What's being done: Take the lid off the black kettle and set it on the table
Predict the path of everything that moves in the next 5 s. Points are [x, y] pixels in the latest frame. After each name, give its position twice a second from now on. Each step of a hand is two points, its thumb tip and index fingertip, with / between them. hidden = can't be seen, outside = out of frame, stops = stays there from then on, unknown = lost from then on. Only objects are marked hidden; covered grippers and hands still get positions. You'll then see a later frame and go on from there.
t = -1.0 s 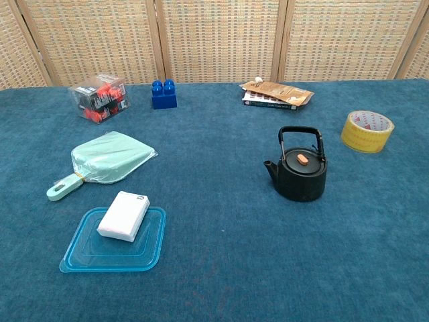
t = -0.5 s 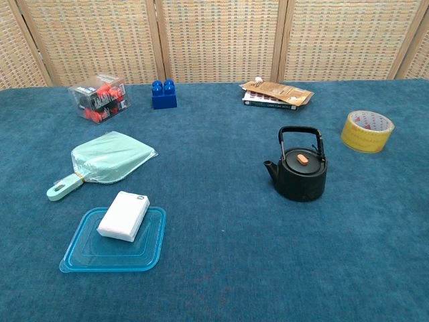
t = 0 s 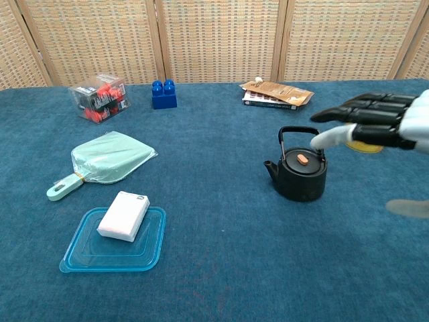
black kettle: [300, 170] [300, 170] [300, 170] [303, 162] stops
black kettle lid with orange knob: [302, 161] [302, 161] [302, 161] [307, 153] stops
five-fingered robot hand: [388, 206]/[313, 144] [322, 221]/[269, 191] [311, 218]/[269, 201] [339, 192]/[305, 180] [353, 166]/[321, 147] [347, 143]/[328, 118] [314, 146]/[307, 128] [301, 147]/[297, 134] [306, 153]/[304, 140] [309, 154]/[307, 143] [312, 153]/[310, 146]

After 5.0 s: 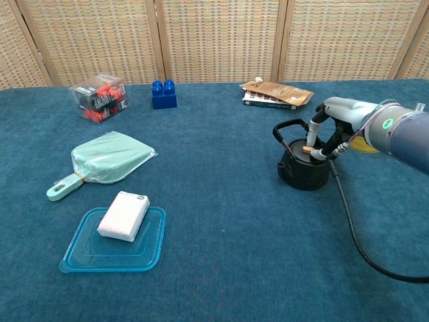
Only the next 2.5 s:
black kettle lid with orange knob: [308, 152] [309, 152] [306, 130] [350, 132] [380, 174] [379, 182]
five-fingered robot hand: [312, 153]/[310, 146] [313, 152]/[312, 147] [312, 130]/[308, 124] [357, 131]/[354, 126] [390, 171]/[380, 154] [398, 166]/[374, 105]

